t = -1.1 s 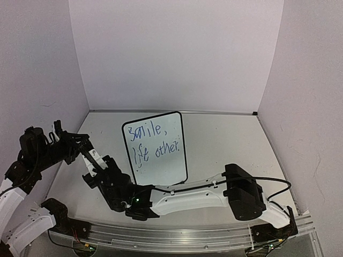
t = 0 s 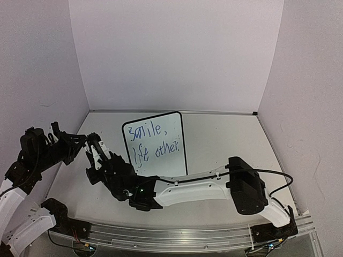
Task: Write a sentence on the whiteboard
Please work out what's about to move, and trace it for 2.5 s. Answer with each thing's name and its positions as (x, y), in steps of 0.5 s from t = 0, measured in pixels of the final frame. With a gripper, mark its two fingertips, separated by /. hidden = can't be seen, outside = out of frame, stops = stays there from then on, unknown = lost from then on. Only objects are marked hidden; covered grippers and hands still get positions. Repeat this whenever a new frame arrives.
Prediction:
black and white marker: (94, 157) (97, 152) (96, 160) (107, 168) (116, 174) (115, 174)
left gripper: (86, 138)/(84, 144) (90, 131)/(87, 138) (97, 141)/(92, 143) (112, 154)/(107, 154) (117, 151)/(103, 152) (95, 144)/(87, 145)
right gripper: (86, 169)/(93, 168) (107, 166)/(119, 169) (141, 160)/(158, 165) (217, 155)/(226, 157) (237, 153)/(245, 155) (253, 156)/(260, 159)

